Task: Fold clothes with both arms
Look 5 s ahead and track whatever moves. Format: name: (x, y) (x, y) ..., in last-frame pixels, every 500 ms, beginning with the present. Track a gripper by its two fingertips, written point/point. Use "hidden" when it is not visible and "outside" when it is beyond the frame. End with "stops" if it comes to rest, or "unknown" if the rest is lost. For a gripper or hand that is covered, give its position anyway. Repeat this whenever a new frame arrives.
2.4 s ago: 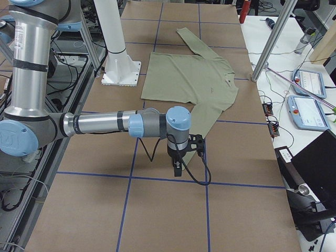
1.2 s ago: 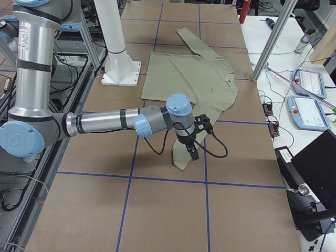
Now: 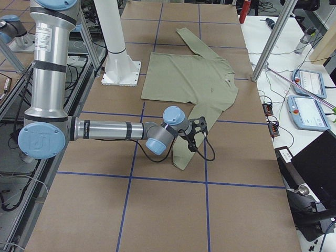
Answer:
robot's right gripper: (193, 135)/(195, 149) (185, 150)/(186, 163) (184, 158)/(183, 170) (185, 158)/(185, 169) (185, 160)/(186, 168) (184, 161)/(184, 171) (185, 162)/(185, 171) (185, 166)/(186, 167) (187, 161)/(187, 161) (193, 140)/(193, 140) (208, 99)/(208, 99)

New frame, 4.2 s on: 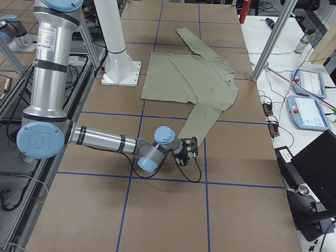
olive green long-sleeve shirt: (193, 84) (194, 82) (194, 80) (193, 78) stops
robot's left gripper: outside outside outside outside outside outside outside outside outside outside/(191, 4) (187, 13)/(183, 16)
robot's right gripper: (189, 156)/(189, 156) (197, 127)/(197, 127) (212, 85)/(212, 85) (223, 54)/(223, 54) (224, 40)/(224, 40) (212, 41)/(212, 41) (208, 40)/(208, 40) (215, 34)/(212, 38) (221, 33)/(219, 40) (223, 51)/(225, 60) (215, 73)/(220, 84)

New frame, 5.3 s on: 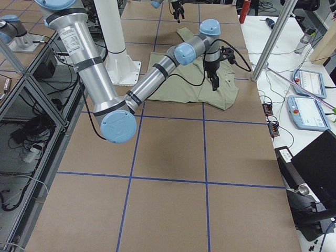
robot's left gripper: (183, 20)/(179, 24) (181, 26)/(176, 30) (179, 30)/(176, 33) (178, 31)/(176, 33) (177, 32)/(177, 32) (186, 29)/(185, 29) (203, 31)/(203, 31) (219, 38)/(219, 38) (214, 60)/(213, 60) (199, 78)/(199, 79) (194, 85)/(193, 85)

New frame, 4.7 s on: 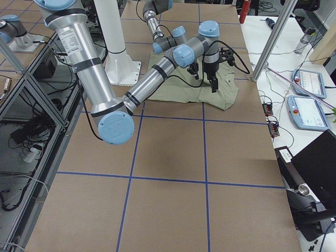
robot's left gripper: (195, 83)/(195, 84) (196, 82)/(193, 84) (203, 68)/(197, 71) (205, 44)/(199, 49) (201, 28)/(195, 33) stops
robot's right gripper: (209, 80)/(214, 92) (210, 79)/(214, 91) (207, 73)/(211, 85) (200, 68)/(203, 78) (203, 70)/(205, 78) (202, 75)/(204, 81) (200, 80)/(202, 84) (199, 83)/(201, 86) stops

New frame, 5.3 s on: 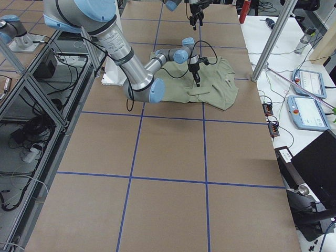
robot's left gripper: (201, 27)/(195, 31) (201, 27)/(195, 31) (201, 27)/(195, 32) (201, 27)/(195, 32) (201, 27)/(195, 31) (197, 25)/(192, 29) (178, 32)/(176, 35) (161, 45)/(161, 46) (154, 52)/(155, 53) stops
robot's right gripper: (198, 87)/(198, 87) (202, 88)/(202, 88) (208, 95)/(208, 95) (208, 97)/(208, 97) (206, 93)/(209, 96) (196, 78)/(199, 87) (173, 72)/(172, 83) (158, 76)/(154, 87) (155, 77)/(152, 88) stops

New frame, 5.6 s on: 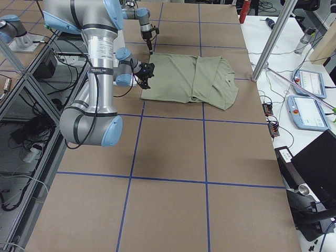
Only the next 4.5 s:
olive green long-sleeve shirt: (191, 80) (191, 80) (191, 80) (191, 80) (191, 80) (191, 80) (191, 80) (188, 78) (186, 75) (183, 73)
robot's left gripper: (151, 54)/(152, 55) (151, 55)/(151, 56) (151, 55)/(151, 55) (151, 54)/(151, 54) (151, 53)/(151, 54) (151, 53)/(151, 53) (150, 53)/(150, 54) (150, 54)/(150, 54) (149, 48)/(149, 48) (142, 26)/(142, 26)
robot's right gripper: (153, 77)/(150, 88) (153, 77)/(150, 88) (152, 78)/(148, 89) (148, 85)/(143, 92) (145, 92)/(140, 98) (145, 93)/(140, 100) (145, 94)/(140, 101) (144, 97)/(143, 99) (145, 90)/(144, 90) (140, 70)/(140, 70)

